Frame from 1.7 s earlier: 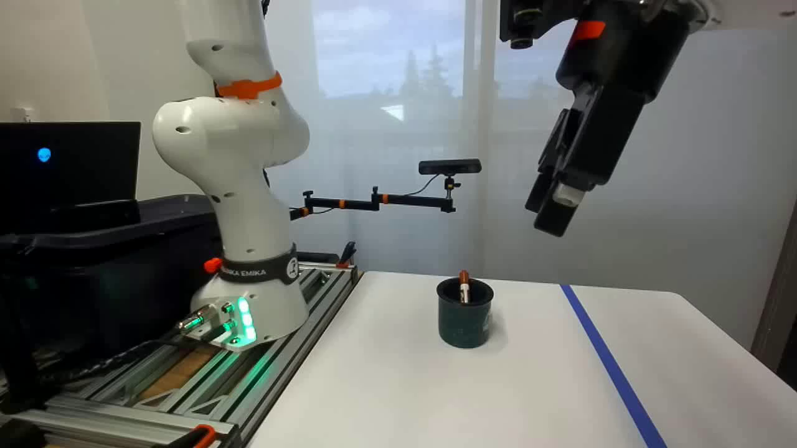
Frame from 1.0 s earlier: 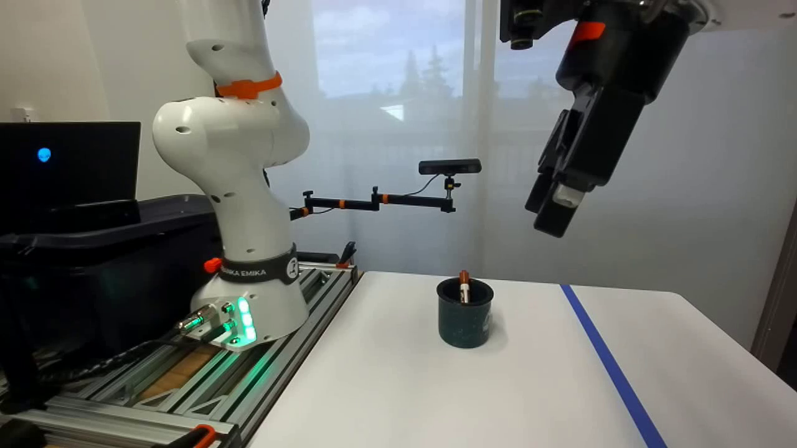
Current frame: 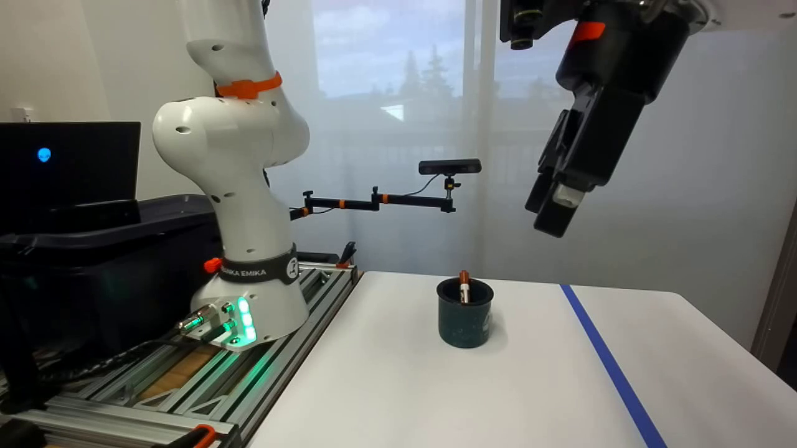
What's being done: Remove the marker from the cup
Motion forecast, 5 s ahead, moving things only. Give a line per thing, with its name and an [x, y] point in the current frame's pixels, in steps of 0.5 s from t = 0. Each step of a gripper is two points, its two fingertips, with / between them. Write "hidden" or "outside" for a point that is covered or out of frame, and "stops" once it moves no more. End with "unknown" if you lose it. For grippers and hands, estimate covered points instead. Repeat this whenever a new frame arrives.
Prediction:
gripper: [547, 233]/[534, 214] [563, 215]/[558, 188] [571, 186]/[567, 155] [571, 186]/[567, 155] [567, 191]/[567, 158] [535, 213]/[557, 175] [501, 230]/[533, 199] [464, 239]/[500, 215] [460, 249]/[499, 230] [442, 257]/[486, 248] [442, 277]/[484, 272]

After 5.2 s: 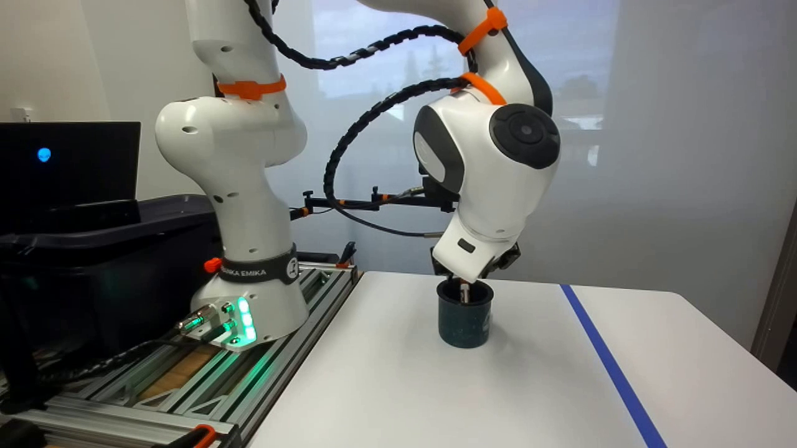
brown and white marker: [464, 304] [464, 304] [464, 304] hidden hidden hidden [477, 287] [481, 269] [463, 297] [445, 352] [456, 393]
gripper: [447, 278]/[480, 274] [453, 278]/[470, 277] [449, 282]/[473, 281] [452, 289]/[476, 290] [457, 290]/[482, 291] [465, 290]/[477, 291] [470, 264]/[480, 264] [477, 238]/[488, 237] [456, 277]/[467, 277] [435, 336]/[447, 339] [451, 373]/[463, 374]

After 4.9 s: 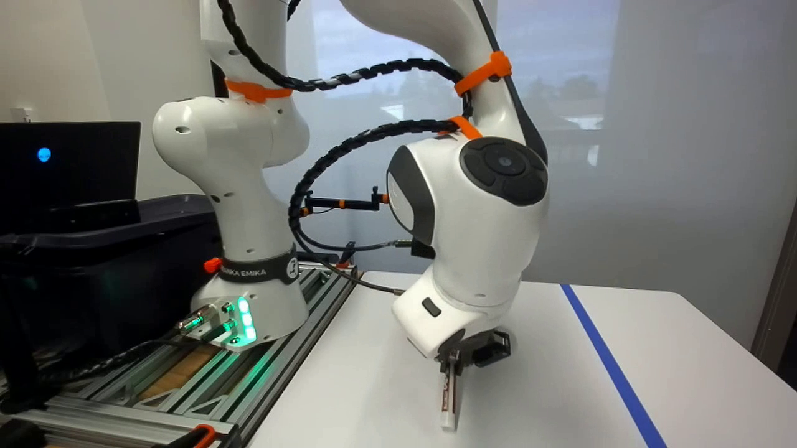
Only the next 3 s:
brown and white marker: [450, 393] [474, 391] [499, 389] [522, 391] [544, 393] [565, 394] [582, 395]
gripper: [443, 367]/[455, 369] [467, 372]/[479, 372] [454, 336]/[491, 326] [398, 284]/[441, 271] [398, 238]/[429, 235] stops

